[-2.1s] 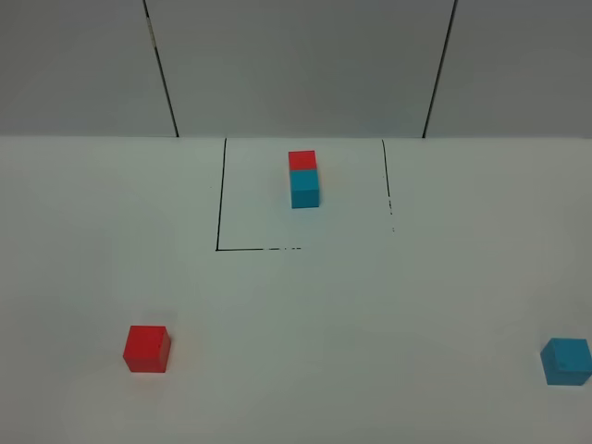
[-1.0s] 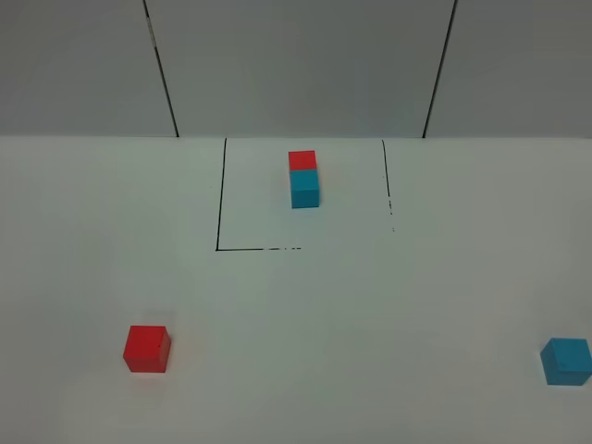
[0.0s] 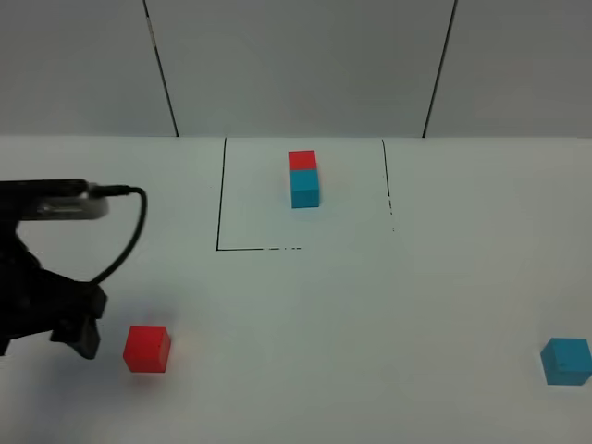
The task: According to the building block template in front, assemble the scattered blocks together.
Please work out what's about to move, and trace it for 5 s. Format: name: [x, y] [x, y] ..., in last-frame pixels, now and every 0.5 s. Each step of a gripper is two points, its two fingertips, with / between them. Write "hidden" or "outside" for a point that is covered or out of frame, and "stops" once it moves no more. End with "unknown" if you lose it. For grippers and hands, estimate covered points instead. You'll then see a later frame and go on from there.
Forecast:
red cube: [147, 349] [147, 349] [147, 349] [147, 349] [141, 355] [209, 275] [310, 281] [332, 300] [331, 309] [330, 314] [330, 314]
left gripper: [1, 353]/[90, 357] [63, 347]/[142, 351] [96, 352]/[168, 358] [114, 360]/[183, 367] [119, 364]/[158, 370] [200, 277]/[221, 293] [304, 282]/[301, 311] [330, 301]/[328, 332] [331, 309]/[330, 342] [330, 306]/[329, 346] [239, 237]/[255, 281]

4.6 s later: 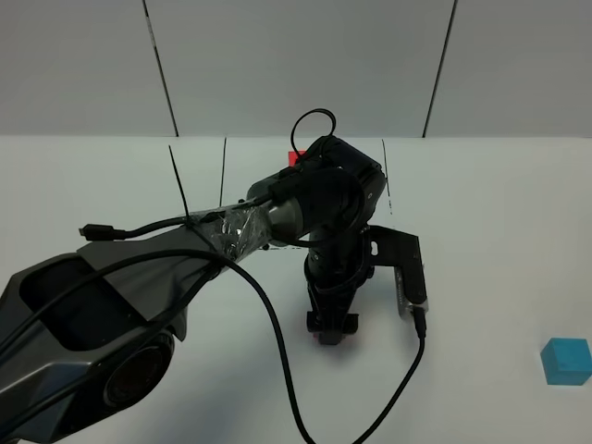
left gripper: [332, 291]/[330, 343] [202, 216]/[225, 257] [104, 159]/[145, 191] outside outside outside outside outside outside outside outside

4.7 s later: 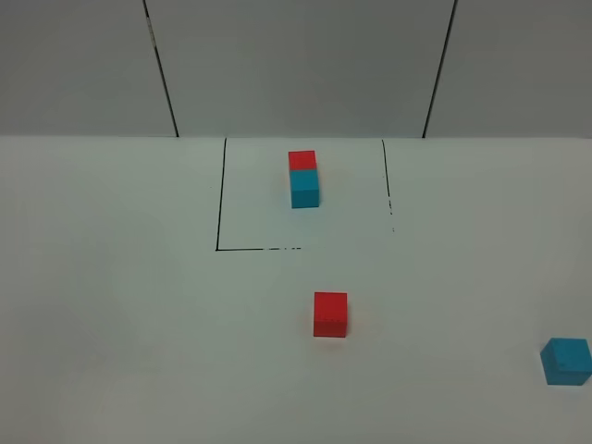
blue cube: [567, 362] [567, 362] [567, 362] [567, 362] [567, 362] [567, 356] [545, 326] [458, 294] [403, 294] [381, 309] [371, 314]
right gripper: outside outside outside [519, 361]/[590, 362] [527, 367]/[590, 366] [529, 370]/[590, 368] [532, 342]/[566, 341] [458, 305]/[466, 326] [409, 299]/[408, 328] [387, 310]/[387, 341] [378, 316]/[376, 346]

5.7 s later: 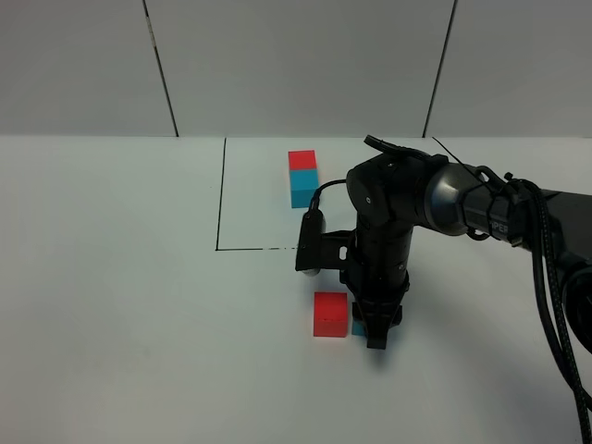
blue cube: [369, 314] [363, 317] [363, 318] [359, 318] stops
right gripper: [377, 316]/[376, 347] [372, 318]/[370, 350] [373, 319]/[371, 351] [370, 318]/[369, 350] [365, 274]/[360, 323] [465, 172]/[473, 216] [527, 202]/[529, 245] [457, 241]/[457, 287] [387, 280]/[386, 329] [355, 300]/[352, 355] [349, 308]/[344, 369]

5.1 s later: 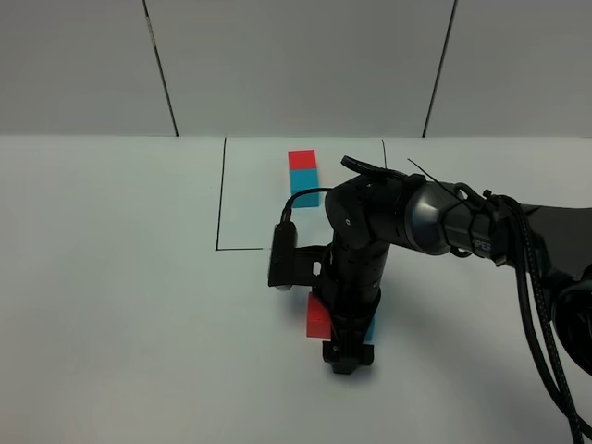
red cube: [324, 315] hidden hidden hidden hidden hidden [330, 296] stops
blue cube: [357, 317] [348, 321] [338, 324] [336, 317] [333, 317] [333, 322] stops
right gripper: [348, 309]/[343, 372] [347, 307]/[328, 350] [346, 306]/[313, 328] [355, 311]/[313, 313] [353, 313]/[312, 313] [359, 313]/[304, 315] [373, 304]/[289, 309] [490, 229]/[398, 233] outside outside outside

